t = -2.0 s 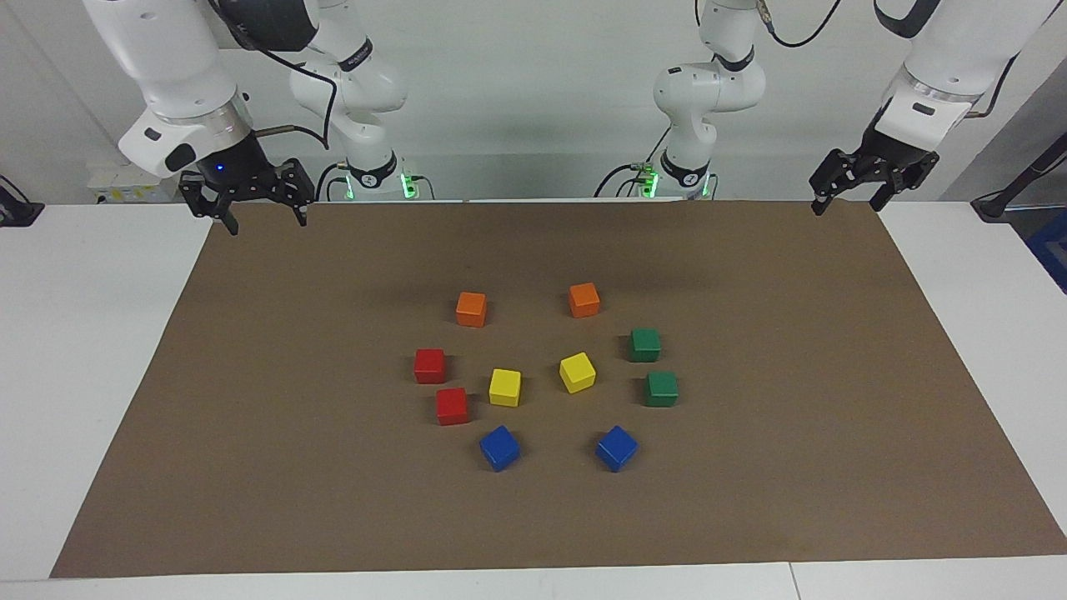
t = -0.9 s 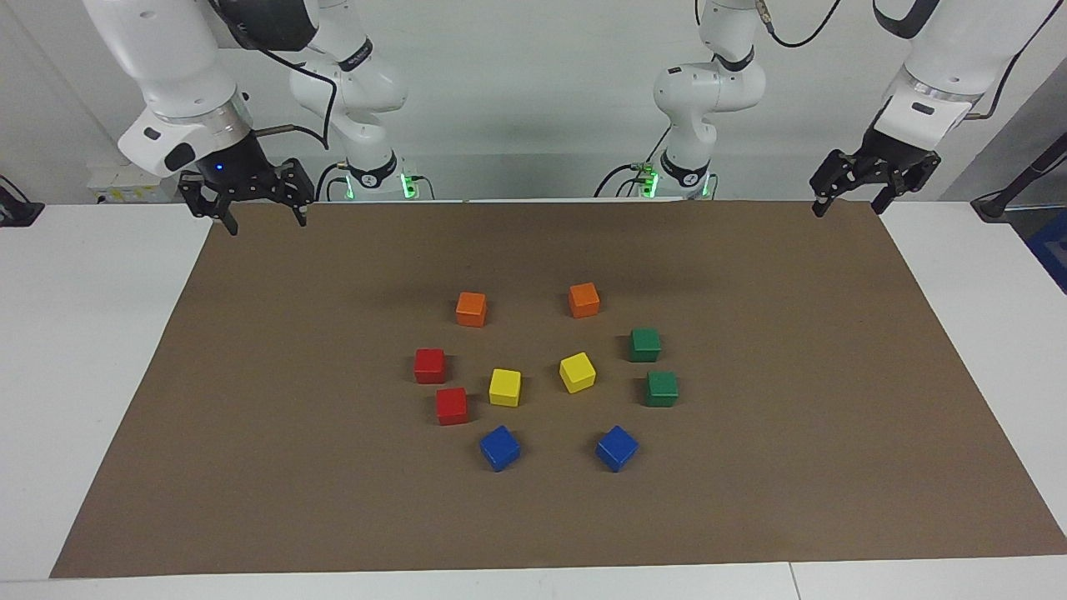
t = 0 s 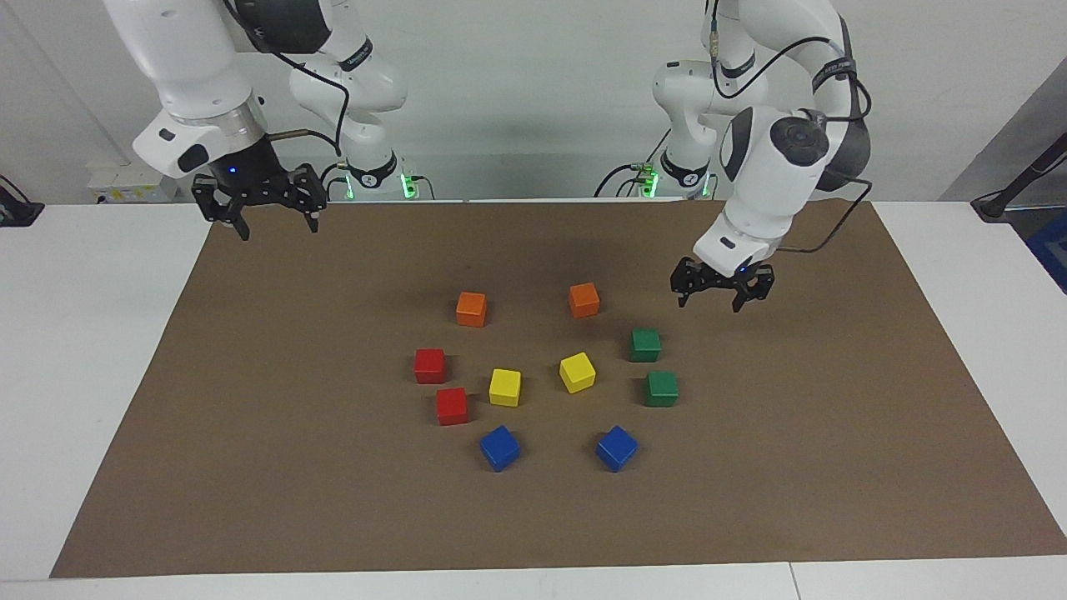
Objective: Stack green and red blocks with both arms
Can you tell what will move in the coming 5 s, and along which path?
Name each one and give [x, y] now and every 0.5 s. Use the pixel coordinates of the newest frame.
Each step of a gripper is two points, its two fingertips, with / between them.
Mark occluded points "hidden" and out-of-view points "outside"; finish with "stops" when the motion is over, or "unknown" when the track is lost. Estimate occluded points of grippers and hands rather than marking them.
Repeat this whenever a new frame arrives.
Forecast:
red cube: [430, 365] [430, 365] [430, 365] [430, 365] [430, 365] [430, 365] [430, 365] [430, 365] [426, 367] [344, 383] [289, 396]
green cube: [644, 345] [644, 345] [644, 345] [644, 345] [655, 344] [744, 325] [815, 312] [822, 316] [820, 321] stops
robot's left gripper: [670, 313]/[719, 318] [639, 329]/[685, 336] [623, 338]/[667, 347] [624, 344]/[663, 352] [633, 350]/[658, 355] [722, 326]/[750, 327] [815, 310]/[841, 311] [809, 323]/[833, 322] [809, 329]/[833, 328] stops
robot's right gripper: [276, 242]/[338, 236] [375, 308]/[430, 302] [387, 332]/[439, 327] [395, 342]/[444, 336] [395, 346]/[444, 340] [396, 350]/[443, 344] [402, 359]/[449, 353] [408, 365]/[454, 359] [411, 370]/[438, 367] [320, 387]/[351, 384] [270, 397]/[300, 394]

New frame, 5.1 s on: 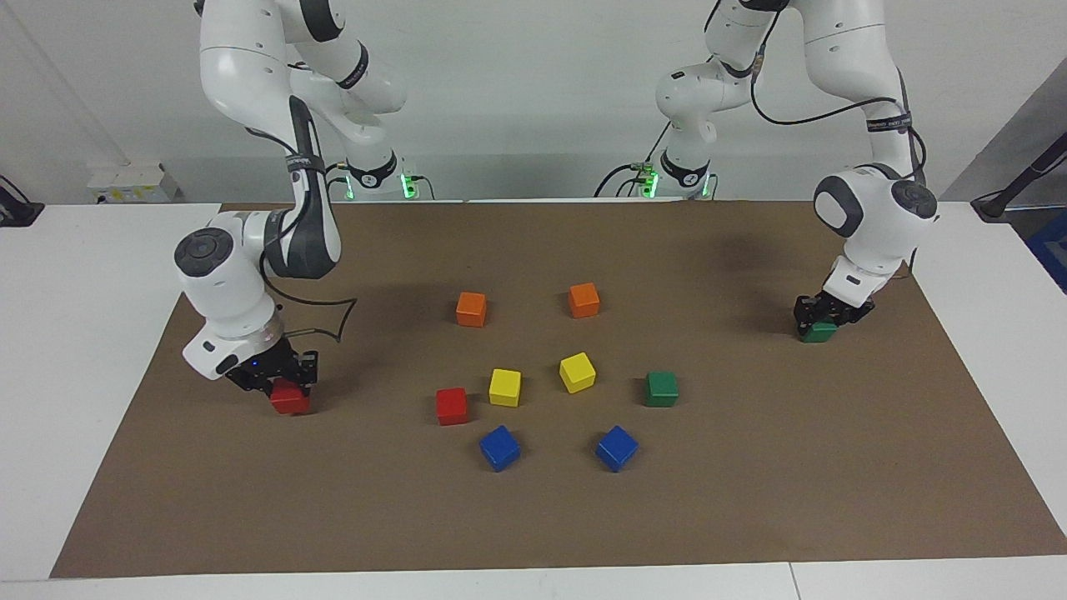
green cube: [662, 388] [662, 388] [662, 388] [662, 388] [662, 388] [662, 388] [662, 388] [671, 390] [759, 358] [848, 325] [849, 321]
robot's left gripper: [805, 332]/[829, 332] [823, 324]/[868, 325] [754, 337]/[807, 344] [661, 355]/[710, 366] [644, 379]/[692, 388] [643, 387]/[690, 395] [642, 390]/[679, 394] [660, 392]/[687, 394] [783, 343]/[812, 345] [839, 325]/[866, 328] [825, 321]/[852, 323]
robot's right gripper: [273, 397]/[303, 393] [278, 394]/[307, 391] [276, 394]/[305, 391] [267, 393]/[312, 388] [243, 358]/[301, 353] [378, 358]/[433, 356] [403, 386]/[455, 385] [417, 401]/[468, 403] [424, 409]/[475, 412] stops

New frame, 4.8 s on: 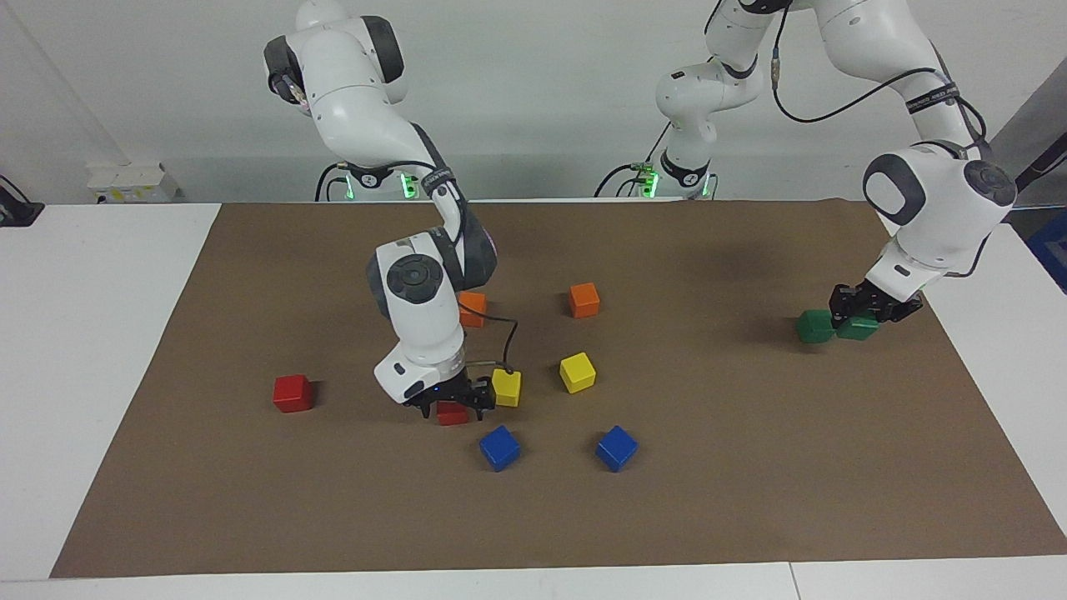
red cube: [452, 405] [452, 407] [447, 403] [342, 402] [283, 397] [287, 394] [278, 391] stops
green cube: [857, 323] [840, 319] stops
robot's left gripper: [832, 324]/[858, 326] [821, 322]/[847, 324] [820, 322]/[845, 324] [817, 321]/[843, 323] [811, 318]/[853, 321] [841, 303]/[890, 309] [848, 275]/[899, 273] [835, 252]/[886, 247] [837, 226]/[888, 221] [828, 212]/[883, 207] [833, 202]/[888, 197]
robot's right gripper: [427, 414]/[476, 417] [427, 416]/[471, 418] [429, 408]/[457, 409] [318, 411]/[351, 409] [268, 402]/[300, 399] [276, 400]/[307, 397] [261, 398]/[292, 396] [262, 398]/[293, 396] stops

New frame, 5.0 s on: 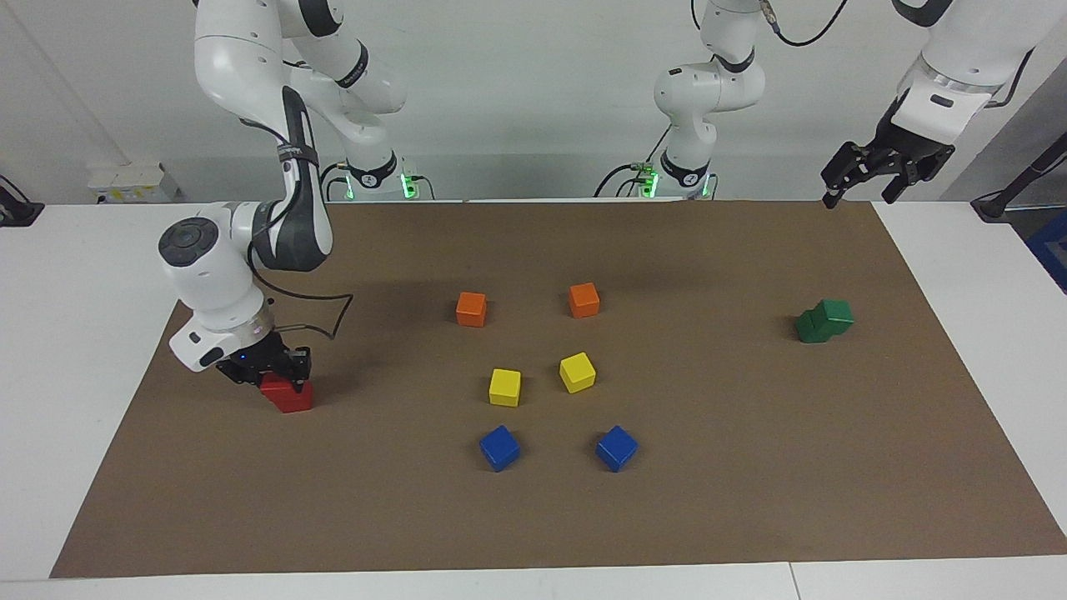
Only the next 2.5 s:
robot's right gripper: [266, 391]/[297, 389] [266, 391]/[297, 389] [256, 389]/[304, 386] [254, 386]/[306, 383] [248, 324]/[307, 321] [238, 235]/[300, 234]

